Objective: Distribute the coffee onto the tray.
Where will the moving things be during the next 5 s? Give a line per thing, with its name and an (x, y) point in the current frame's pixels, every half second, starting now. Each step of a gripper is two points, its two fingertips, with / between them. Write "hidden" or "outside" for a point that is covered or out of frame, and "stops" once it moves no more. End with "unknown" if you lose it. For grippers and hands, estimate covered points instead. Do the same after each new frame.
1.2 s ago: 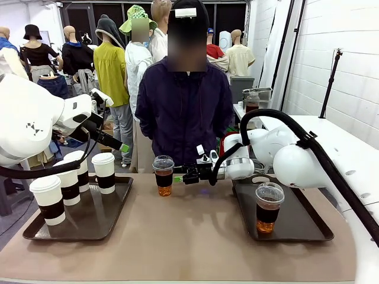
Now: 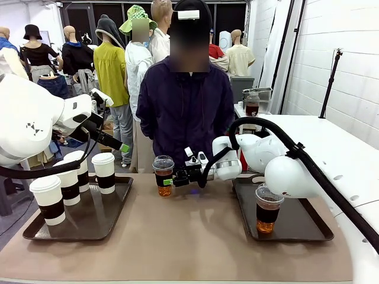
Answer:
clear plastic cup of iced coffee with black sleeve: (163, 176) (163, 176) (166, 169) (169, 161) (185, 155) (213, 156) (232, 159) (241, 164) (248, 169) (250, 173) (252, 177)
robot's right gripper: (162, 174)/(163, 183) (160, 175)/(161, 182) (159, 175)/(160, 181) (161, 166)/(162, 171) (181, 154)/(183, 159) (210, 157)/(213, 163) (227, 158)/(230, 165) (236, 165)/(238, 172) (242, 167)/(243, 175) (245, 173)/(247, 180) (246, 176)/(247, 183)

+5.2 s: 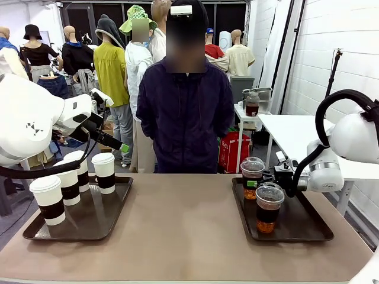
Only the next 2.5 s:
robot's right gripper: (247, 177)/(247, 183) (247, 177)/(247, 183) (251, 178)/(251, 187) (256, 182)/(256, 190) (260, 182)/(260, 190) (259, 182)/(260, 190)

